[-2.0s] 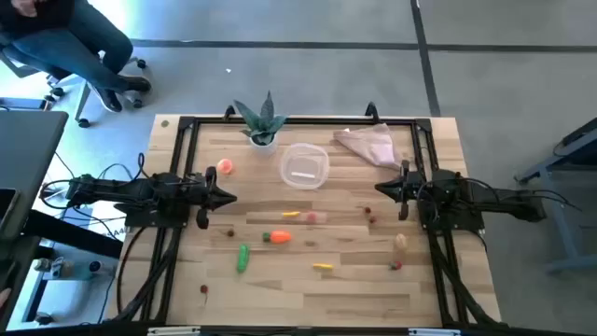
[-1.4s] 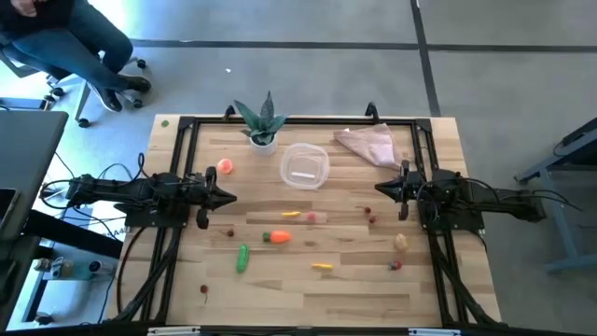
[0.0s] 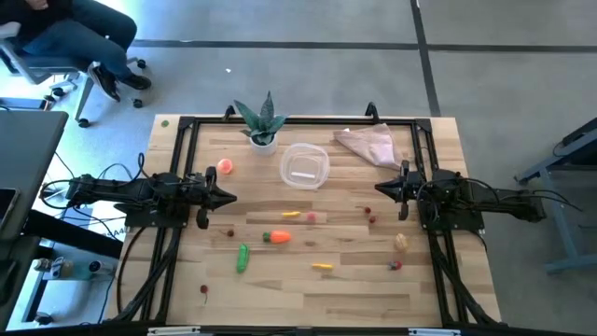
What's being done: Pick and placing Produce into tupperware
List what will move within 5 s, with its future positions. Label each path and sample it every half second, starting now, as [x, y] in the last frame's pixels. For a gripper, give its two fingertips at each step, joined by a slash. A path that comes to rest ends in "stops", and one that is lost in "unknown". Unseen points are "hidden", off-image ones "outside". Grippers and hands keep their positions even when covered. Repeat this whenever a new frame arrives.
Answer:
clear plastic container: [304, 166] [304, 166] [304, 166] [304, 166] [304, 166] [304, 166] [304, 166] [304, 166] [308, 171] [317, 185] [322, 194]
robot's left gripper: [237, 199]/[237, 199] [236, 195]/[236, 196] [236, 195]/[236, 195] [236, 194]/[236, 194] [236, 193]/[236, 193] [231, 188]/[231, 188] [231, 170]/[231, 171] [248, 185]/[248, 185] [254, 187]/[254, 188] stops
robot's right gripper: [375, 187]/[375, 187] [375, 187]/[375, 187] [376, 181]/[376, 181] [392, 156]/[392, 155] [364, 132]/[364, 131] [326, 139]/[326, 139] [316, 163]/[316, 163] [313, 177]/[313, 177] [316, 189]/[316, 189] [319, 207]/[319, 206] [334, 210]/[334, 210]

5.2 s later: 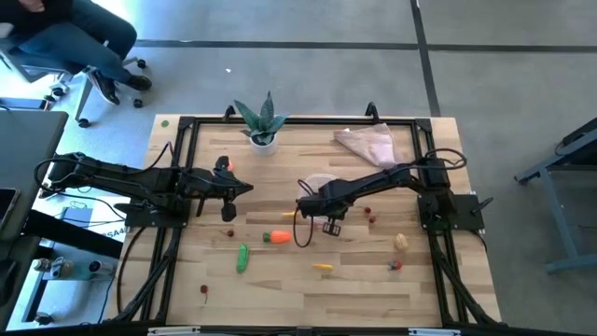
robot's left gripper: [253, 187]/[254, 188] [254, 187]/[254, 187] [254, 187]/[254, 187] [254, 187]/[254, 187] [254, 187]/[254, 187] [254, 187]/[254, 187] [254, 187]/[254, 187] [253, 189]/[253, 189] [243, 198]/[243, 199] stops
robot's right gripper: [337, 212]/[338, 211] [330, 190]/[330, 190] [332, 179]/[332, 179] [332, 174]/[332, 173] [332, 177]/[333, 176] [358, 160]/[359, 160] [375, 199]/[375, 198] [375, 203]/[375, 203] [380, 193]/[381, 193] [387, 195]/[390, 191] [375, 200]/[379, 193]

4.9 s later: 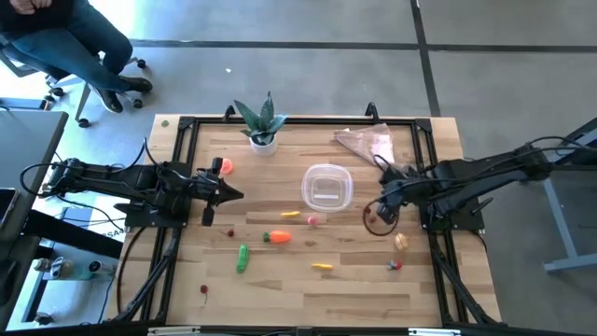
robot's right gripper: [377, 200]/[382, 194] [366, 206]/[370, 200] [365, 214]/[369, 208] [364, 213]/[368, 206] [366, 215]/[370, 209] [365, 214]/[369, 208] [365, 213]/[367, 209] [364, 212]/[366, 208] [361, 205]/[363, 202] [334, 180]/[336, 176] [324, 187]/[325, 183]

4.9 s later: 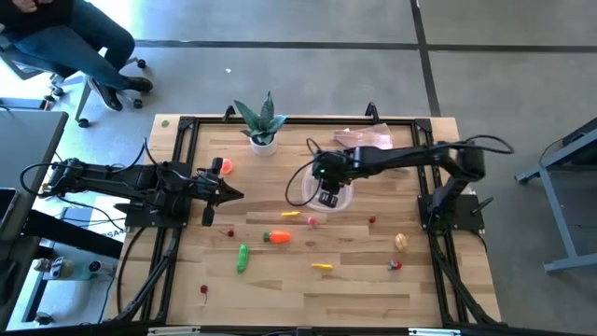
robot's right gripper: [323, 186]/[325, 183] [325, 187]/[326, 184] [323, 187]/[325, 183] [322, 187]/[323, 184] [320, 188]/[323, 182] [328, 188]/[330, 182] [344, 181]/[347, 174] [375, 195]/[380, 190] [373, 223]/[373, 217] [370, 220]/[370, 213] [370, 223]/[376, 221]

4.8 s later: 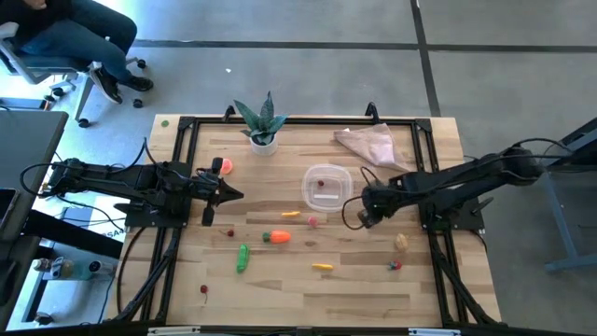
robot's right gripper: [369, 218]/[374, 215] [371, 219]/[377, 218] [371, 219]/[377, 219] [369, 223]/[376, 223] [369, 219]/[375, 219] [371, 219]/[377, 219] [371, 219]/[377, 218] [371, 219]/[377, 219] [371, 219]/[375, 219] [356, 212]/[360, 211] [337, 185]/[341, 183]

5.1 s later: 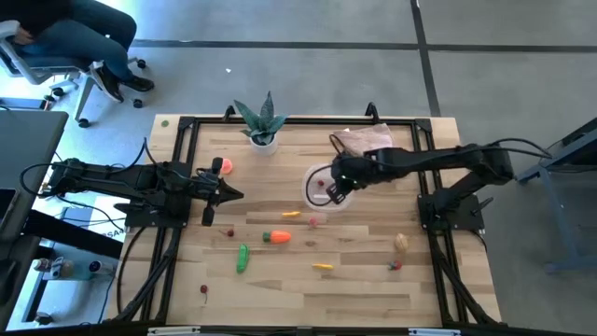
robot's right gripper: [338, 184]/[341, 181] [331, 190]/[334, 187] [329, 185]/[332, 182] [329, 187]/[332, 184] [327, 187]/[331, 184] [328, 189]/[332, 186] [329, 183]/[333, 178] [353, 184]/[358, 179] [386, 213]/[392, 210] [397, 240]/[404, 238] [388, 240]/[400, 236]

